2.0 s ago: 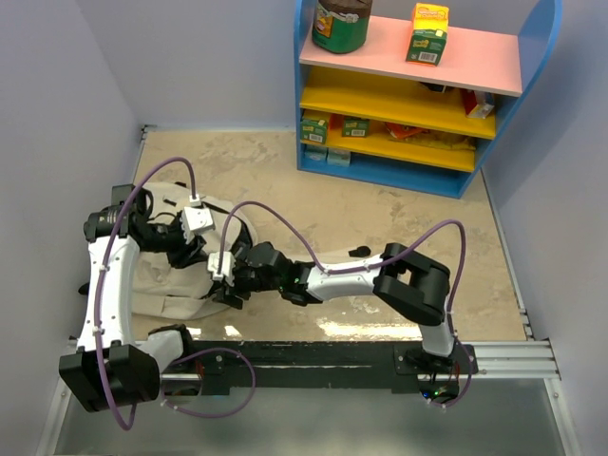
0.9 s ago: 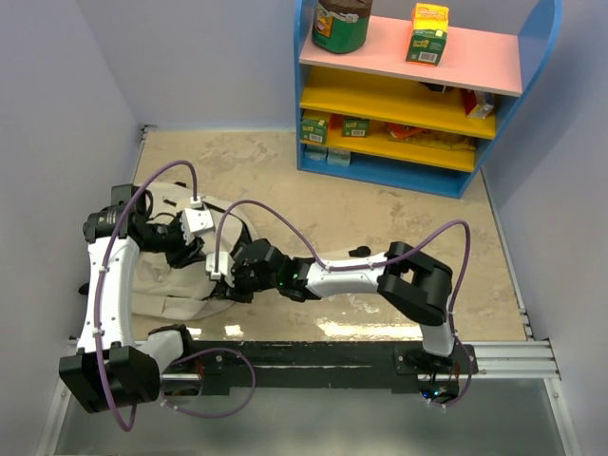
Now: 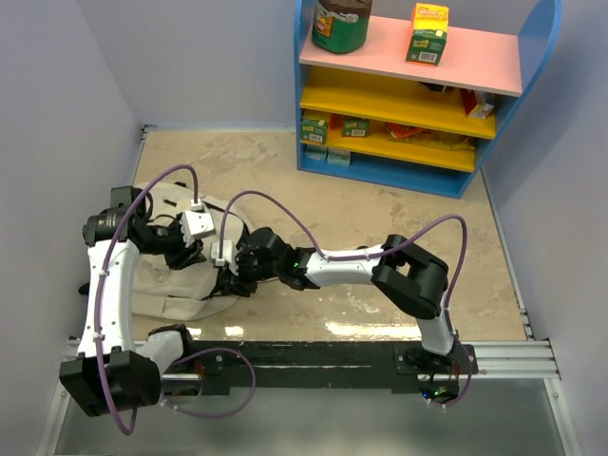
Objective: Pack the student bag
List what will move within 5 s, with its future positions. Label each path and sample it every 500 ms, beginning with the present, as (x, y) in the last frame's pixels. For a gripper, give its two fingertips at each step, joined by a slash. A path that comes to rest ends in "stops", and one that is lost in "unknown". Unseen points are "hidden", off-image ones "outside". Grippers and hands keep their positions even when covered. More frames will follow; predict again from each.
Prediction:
robot's left gripper: (203, 244)/(207, 258) (203, 246)/(206, 260) (202, 246)/(206, 260) (202, 246)/(206, 260) (202, 247)/(206, 261) (202, 247)/(206, 261) (202, 247)/(206, 261) (198, 257)/(202, 272) (208, 275)/(211, 289) (216, 262)/(219, 278) (214, 241)/(223, 260)
robot's right gripper: (222, 293)/(222, 282) (222, 298)/(222, 292) (226, 308)/(226, 303) (225, 320)/(225, 313) (226, 313)/(226, 298) (217, 301)/(217, 288) (217, 296)/(217, 295) (222, 295)/(222, 295) (230, 304)/(230, 304) (235, 291)/(235, 291) (228, 266)/(228, 266)

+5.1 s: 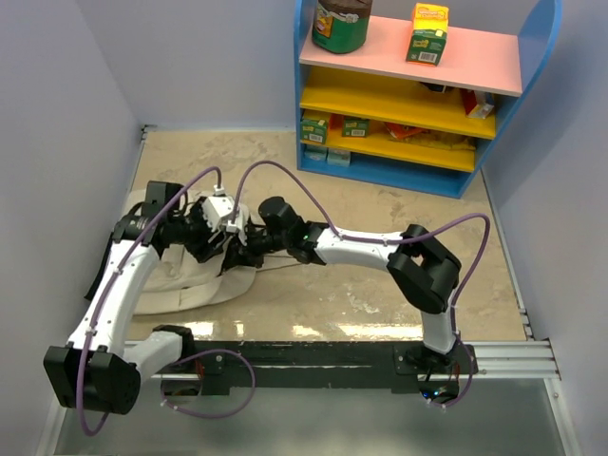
beige canvas backpack: (183, 252) (199, 243) (219, 228) (218, 231) (235, 234) (257, 234) (259, 234) (259, 234) stops
robot's left gripper: (215, 236)/(226, 256) (219, 222)/(235, 246) (226, 218)/(239, 254) (195, 232)/(215, 258) (239, 230)/(247, 262) (252, 214)/(257, 247) (279, 258)/(274, 293) (291, 267)/(287, 294) (290, 280)/(290, 281) (285, 281)/(285, 282) (262, 291)/(262, 292)
robot's right gripper: (229, 258)/(229, 258) (238, 240)/(238, 240) (292, 206)/(292, 206) (294, 214)/(294, 214) (302, 253)/(302, 253) (305, 282)/(305, 282) (303, 275)/(303, 275) (305, 275)/(305, 275) (310, 271)/(310, 271) (318, 250)/(318, 250) (322, 230)/(322, 230)

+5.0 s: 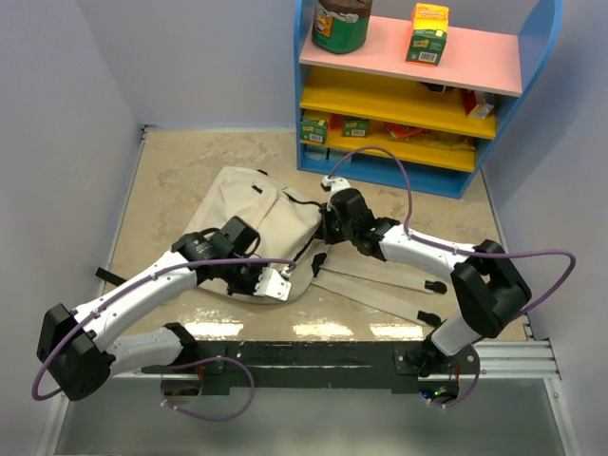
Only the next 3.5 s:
beige canvas backpack: (256, 237) (255, 237) (254, 237) (253, 237) (250, 239) (248, 243) (253, 246) (267, 242)
robot's left gripper: (261, 291)/(260, 293) (283, 251)/(283, 278) (302, 251)/(306, 285) (302, 253)/(304, 271) (299, 267)/(299, 268) (281, 291)/(280, 292) (285, 272)/(274, 300) (257, 185)/(268, 222)
robot's right gripper: (321, 230)/(321, 230) (317, 233)/(317, 233) (321, 240)/(321, 240) (322, 244)/(322, 244) (325, 241)/(325, 241) (319, 223)/(319, 223) (315, 210)/(315, 210) (318, 185)/(347, 182)

